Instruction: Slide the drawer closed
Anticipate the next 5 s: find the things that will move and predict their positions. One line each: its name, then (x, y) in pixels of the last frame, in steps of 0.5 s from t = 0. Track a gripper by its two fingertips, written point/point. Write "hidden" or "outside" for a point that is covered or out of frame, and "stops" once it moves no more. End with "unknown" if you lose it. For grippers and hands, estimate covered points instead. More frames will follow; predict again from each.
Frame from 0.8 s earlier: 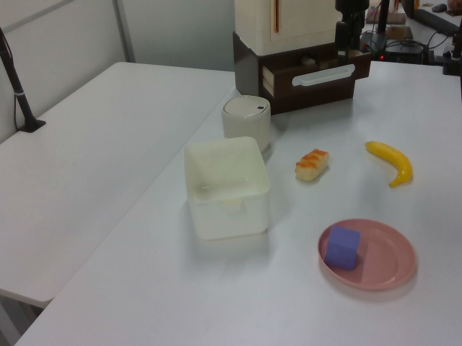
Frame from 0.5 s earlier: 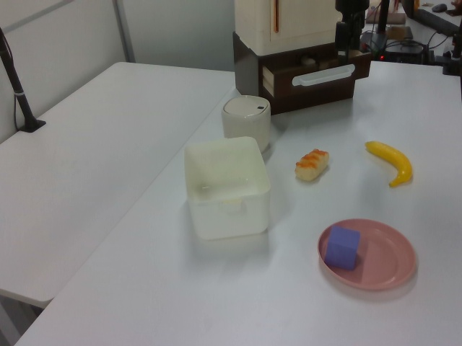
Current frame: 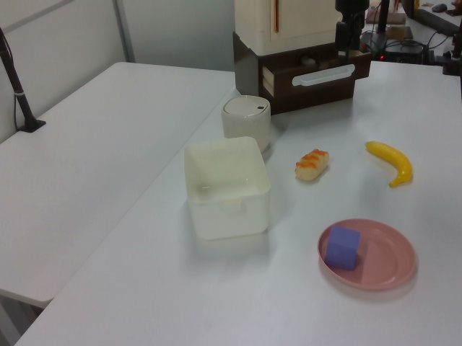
dark brown drawer with white handle: (318, 71) (318, 71) (318, 71) (318, 71) (318, 71) (318, 71) (315, 69) (310, 65) (307, 63) stops
gripper: (354, 49)/(344, 63) (350, 57)/(347, 65) (348, 62)/(348, 62) (350, 67)/(350, 67) (340, 89)/(340, 89) (330, 98)/(330, 98) (323, 86)/(323, 86) (319, 79)/(319, 79) (318, 76)/(318, 76) (319, 76)/(319, 76) (305, 77)/(304, 77)

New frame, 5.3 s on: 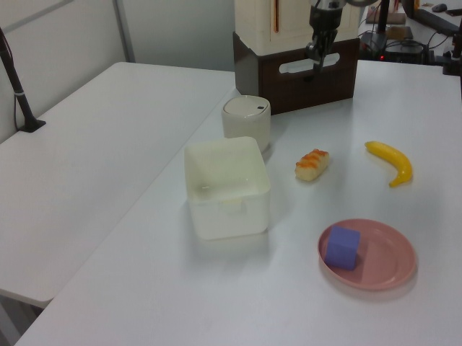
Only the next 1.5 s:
gripper: (318, 70)/(318, 70) (338, 63)/(333, 69) (347, 53)/(336, 68) (354, 48)/(342, 62)

